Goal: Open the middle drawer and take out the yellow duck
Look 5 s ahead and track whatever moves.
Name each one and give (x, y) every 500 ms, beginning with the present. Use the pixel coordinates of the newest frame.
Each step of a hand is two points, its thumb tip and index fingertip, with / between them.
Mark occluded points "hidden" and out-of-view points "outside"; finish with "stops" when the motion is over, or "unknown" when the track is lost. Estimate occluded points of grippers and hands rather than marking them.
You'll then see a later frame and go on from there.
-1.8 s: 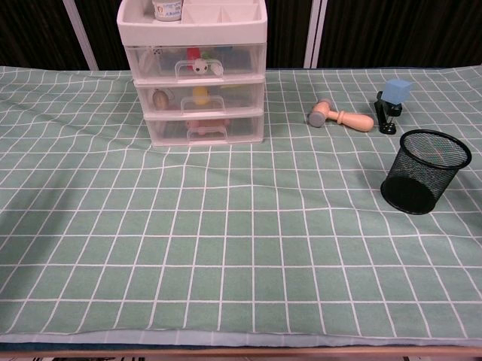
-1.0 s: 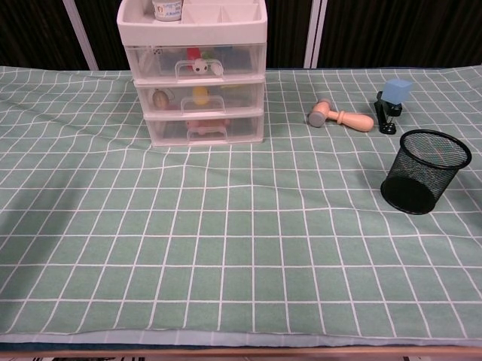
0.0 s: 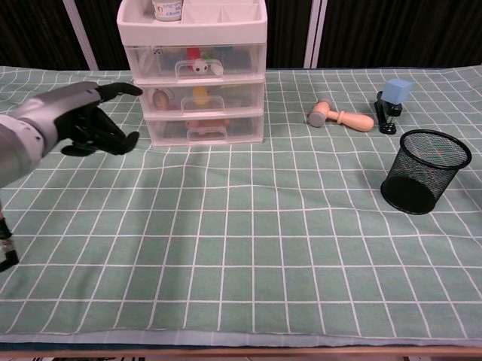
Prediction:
left robot hand: (136, 135)/(141, 92) (190, 137)/(182, 108) (204, 134)/(195, 110) (218, 131)/(208, 111) (229, 128)/(222, 111) (232, 128)/(227, 112) (233, 135)/(235, 123) (227, 121)/(234, 107) (210, 104)/(221, 87) (189, 97)/(201, 81) (180, 99)/(192, 84)

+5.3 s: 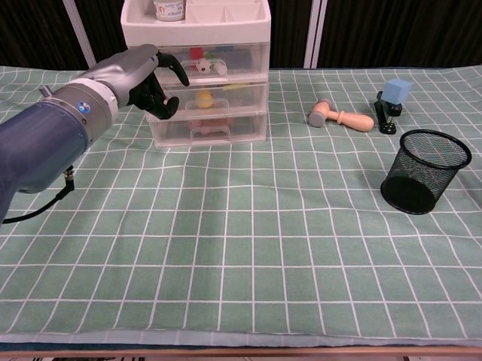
clear plastic middle drawer: (206, 95) (206, 97) (205, 104) (200, 113) (197, 121) (194, 128) (193, 131) stops
yellow toy duck: (204, 99) (204, 101) (202, 106) (197, 114) (192, 124) (190, 131) (189, 134) stops
left robot hand: (175, 99)/(187, 84) (172, 107)/(183, 94) (169, 110)/(178, 106) (160, 115)/(168, 116) (150, 123)/(159, 125) (146, 131)/(155, 133) (150, 142)/(158, 126) (159, 144)/(172, 110) (167, 126)/(191, 103) (170, 124)/(196, 105) (173, 140)/(199, 121)

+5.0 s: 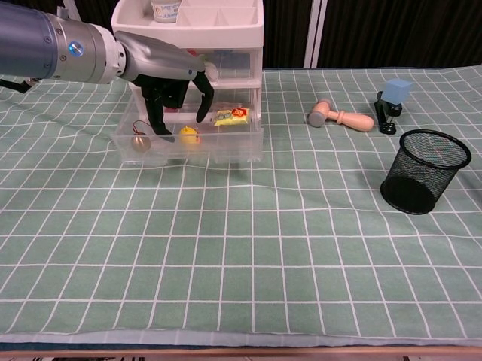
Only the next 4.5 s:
yellow toy duck: (189, 136) (191, 137) (193, 135) (206, 105) (212, 126) (174, 207) (160, 239) (158, 246) stops
left robot hand: (173, 140)/(199, 121) (181, 141)/(203, 130) (184, 140)/(202, 132) (198, 112)/(215, 100) (200, 135)/(224, 120) (163, 215)/(186, 202) (149, 245)/(171, 233) (123, 225)/(152, 189) (84, 182)/(124, 107) outside

